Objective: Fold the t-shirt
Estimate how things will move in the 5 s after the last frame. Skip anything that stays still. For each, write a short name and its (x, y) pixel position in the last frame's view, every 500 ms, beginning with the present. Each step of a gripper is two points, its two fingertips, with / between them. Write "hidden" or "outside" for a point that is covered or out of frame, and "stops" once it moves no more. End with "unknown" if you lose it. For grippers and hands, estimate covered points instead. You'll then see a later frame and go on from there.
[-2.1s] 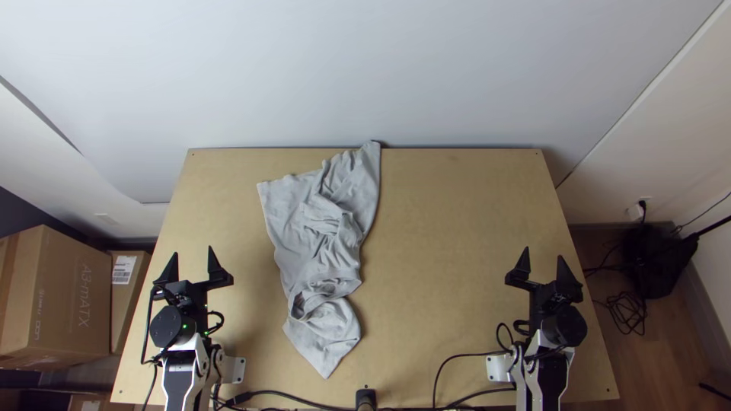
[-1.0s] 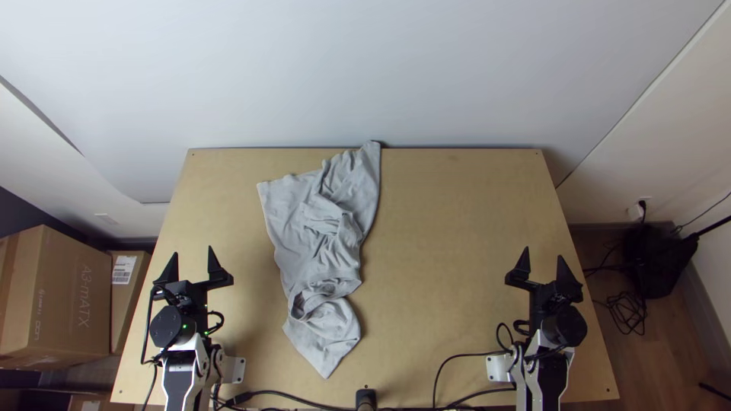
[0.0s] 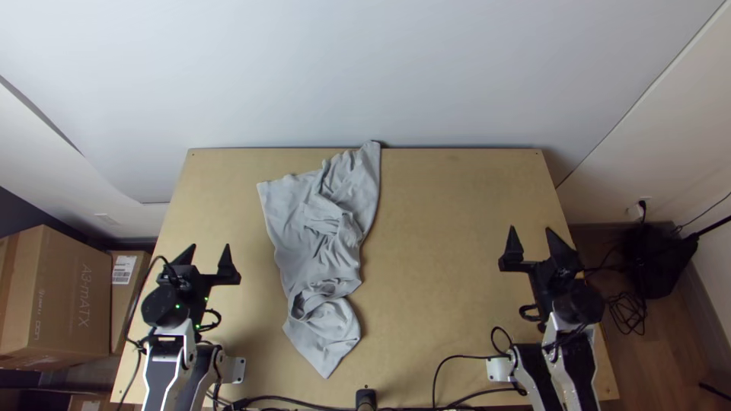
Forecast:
gray t-shirt: (323, 245) (323, 245) (323, 245) (323, 245) (323, 245) (324, 245) (330, 246) (340, 247) (344, 249) stops
robot's left gripper: (198, 243)/(234, 245) (186, 211)/(225, 211) (178, 209)/(217, 208) (176, 213)/(216, 211) (176, 213)/(216, 211) (177, 213)/(216, 211) (219, 191)/(256, 196) (307, 163)/(337, 175) (350, 168)/(379, 175) (393, 188)/(420, 198) (403, 197)/(427, 211)
robot's right gripper: (510, 225)/(548, 226) (468, 181)/(503, 181) (396, 194)/(422, 204) (358, 225)/(385, 236) (342, 228)/(368, 238) (339, 228)/(366, 236) (384, 213)/(411, 224) (434, 240)/(459, 256) (425, 274)/(454, 281) (422, 314)/(447, 303) (420, 321)/(445, 308)

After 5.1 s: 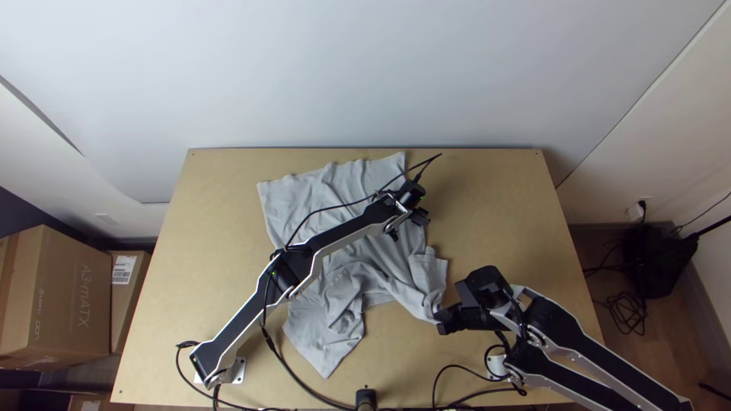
gray t-shirt: (348, 252) (345, 257) (343, 263) (343, 272) (343, 272) (343, 272) (343, 272) (343, 272) (343, 272) (348, 262) (355, 209)
robot's left gripper: (403, 196)/(427, 211) (381, 194)/(405, 207) (321, 199)/(351, 208) (307, 275)/(334, 292) (281, 218)/(310, 219) (285, 216)/(314, 217) (293, 225)/(322, 226) (296, 228)/(325, 229) (297, 230)/(325, 232) (262, 209)/(293, 206) (201, 147)/(238, 141)
robot's right gripper: (420, 321)/(445, 309) (426, 309)/(452, 300) (440, 277)/(464, 282) (447, 257)/(469, 269) (448, 256)/(469, 270) (448, 256)/(469, 271) (448, 255)/(469, 270) (449, 255)/(470, 270) (449, 255)/(470, 269) (459, 241)/(482, 254) (466, 144)/(496, 146)

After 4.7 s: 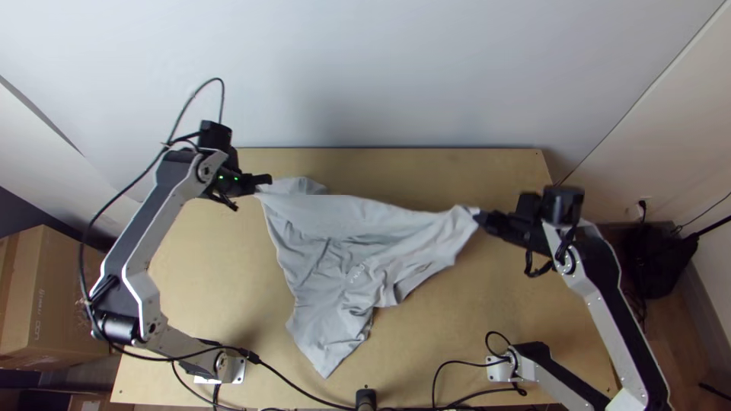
gray t-shirt: (351, 256) (358, 178) (375, 137) (410, 234) (360, 289) (360, 278) (360, 268) (360, 258) (359, 252) (358, 247) (358, 242)
robot's left gripper: (237, 193)/(270, 188) (177, 111)/(217, 102) (63, 75)/(115, 57) outside (104, 204)/(153, 195) (209, 217)/(240, 212) (232, 197)/(259, 192) (241, 171)/(267, 166) (247, 140)/(273, 134) (222, 129)/(249, 120) (206, 138)/(236, 128)
robot's right gripper: (461, 212)/(486, 222) (473, 110)/(506, 110) (558, 46)/(608, 39) (697, 201)/outside (535, 178)/(573, 165) (454, 205)/(481, 205) (436, 179)/(460, 183) (425, 156)/(447, 160) (435, 145)/(459, 152) (481, 146)/(504, 164) (480, 245)/(506, 262)

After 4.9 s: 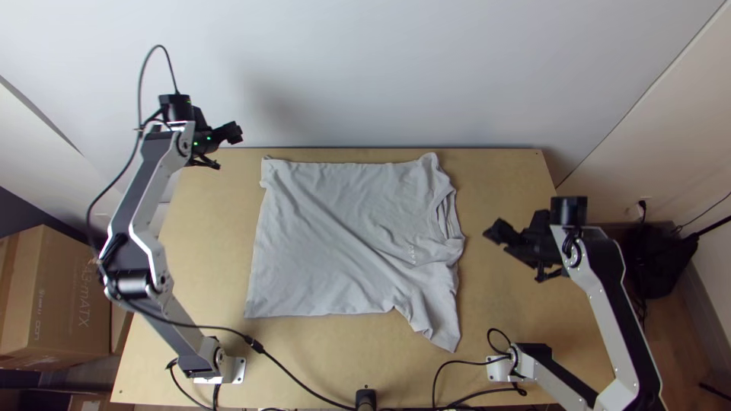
gray t-shirt: (358, 242) (358, 242) (358, 242) (357, 242) (356, 242) (356, 242) (357, 241) (359, 240) (360, 234) (361, 211) (345, 170)
robot's left gripper: (213, 140)/(241, 130) (202, 165)/(236, 161) (204, 201)/(239, 207) (198, 203)/(234, 209) (200, 228)/(234, 238) (217, 289)/(236, 317) (234, 294)/(248, 321) (244, 300)/(257, 326) (232, 281)/(253, 299) (213, 217)/(244, 229) (172, 138)/(211, 140)
robot's right gripper: (481, 231)/(506, 249) (472, 274)/(498, 288) (453, 275)/(479, 286) (435, 275)/(462, 284) (429, 270)/(455, 277) (430, 267)/(456, 275) (431, 265)/(457, 273) (438, 263)/(464, 273) (461, 264)/(488, 275) (464, 225)/(493, 232) (466, 139)/(498, 143)

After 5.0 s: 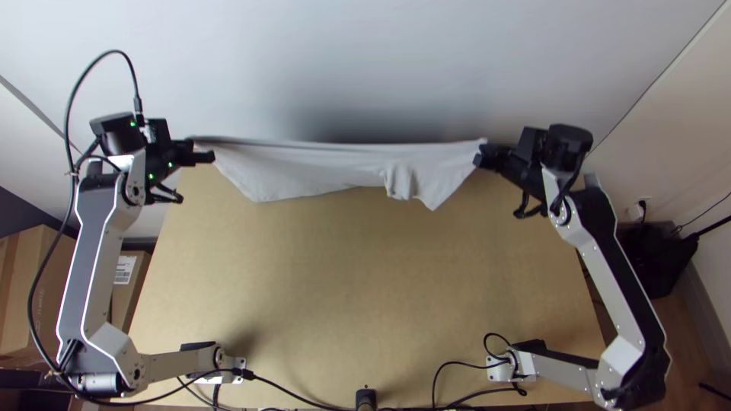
gray t-shirt: (345, 170) (337, 114) (346, 225) (355, 314) (358, 313) (358, 296) (357, 274) (357, 251) (358, 243) (358, 246) (358, 251)
robot's left gripper: (172, 138)/(211, 140) (117, 69)/(164, 63) outside (56, 182)/(112, 175) (211, 235)/(242, 233) (226, 213)/(255, 210) (239, 181)/(265, 178) (248, 161)/(272, 158) (251, 169)/(274, 165) (248, 188)/(272, 184) (242, 196)/(265, 191)
robot's right gripper: (466, 139)/(498, 143) (499, 40)/(540, 45) (726, 120)/outside (624, 157)/(659, 142) (438, 222)/(464, 221) (432, 195)/(457, 199) (431, 172)/(454, 179) (433, 154)/(455, 162) (435, 156)/(457, 166) (439, 171)/(462, 181) (441, 190)/(465, 200)

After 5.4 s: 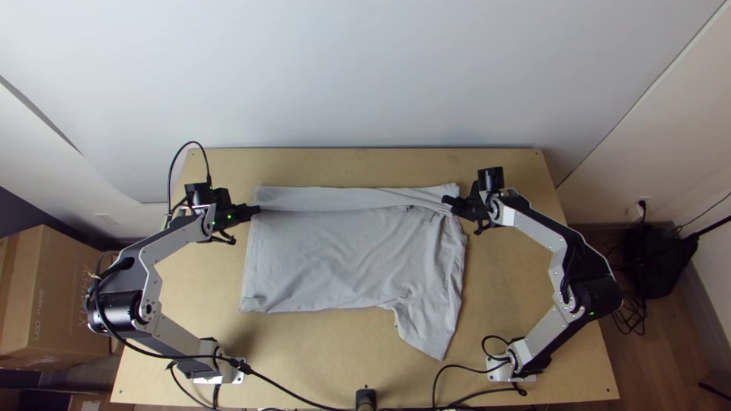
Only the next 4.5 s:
gray t-shirt: (358, 253) (358, 253) (358, 253) (358, 253) (358, 253) (358, 253) (358, 253) (358, 252) (359, 248) (357, 237)
robot's left gripper: (242, 212)/(266, 206) (219, 219)/(245, 212) (215, 223)/(242, 218) (215, 225)/(243, 222) (227, 256)/(256, 267) (227, 294)/(247, 316) (238, 303)/(255, 325) (230, 301)/(247, 321) (228, 288)/(245, 308) (228, 256)/(246, 274)
robot's right gripper: (442, 203)/(465, 213) (467, 205)/(493, 219) (454, 291)/(484, 304) (443, 308)/(473, 316) (436, 310)/(465, 315) (436, 309)/(465, 314) (436, 309)/(465, 313) (452, 295)/(480, 303) (455, 287)/(483, 294) (452, 255)/(480, 261)

